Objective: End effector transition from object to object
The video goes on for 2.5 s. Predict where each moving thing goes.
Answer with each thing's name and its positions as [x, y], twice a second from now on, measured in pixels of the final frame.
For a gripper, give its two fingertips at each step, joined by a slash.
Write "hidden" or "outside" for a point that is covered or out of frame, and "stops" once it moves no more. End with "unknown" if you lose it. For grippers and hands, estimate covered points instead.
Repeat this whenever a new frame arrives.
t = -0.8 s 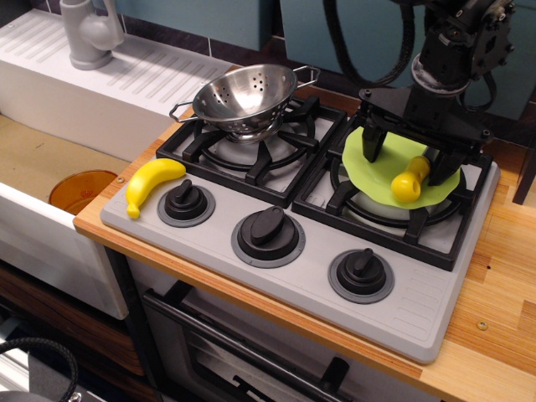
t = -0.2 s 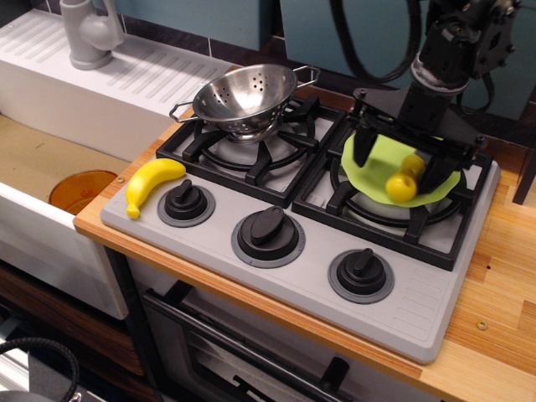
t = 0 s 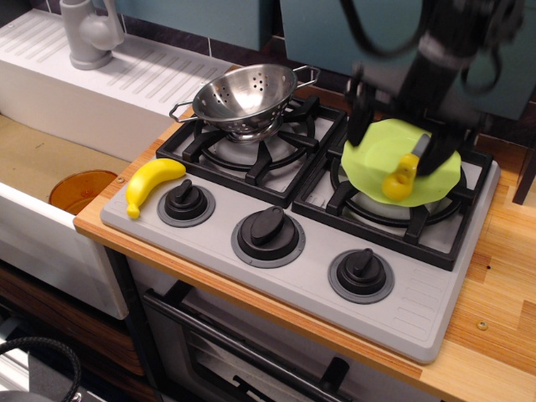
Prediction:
black robot gripper: [353, 145]/[422, 176] [304, 81]/[374, 121] [208, 61]/[265, 100] [143, 110]/[199, 151] [103, 159]/[156, 192] [90, 178]/[143, 205]

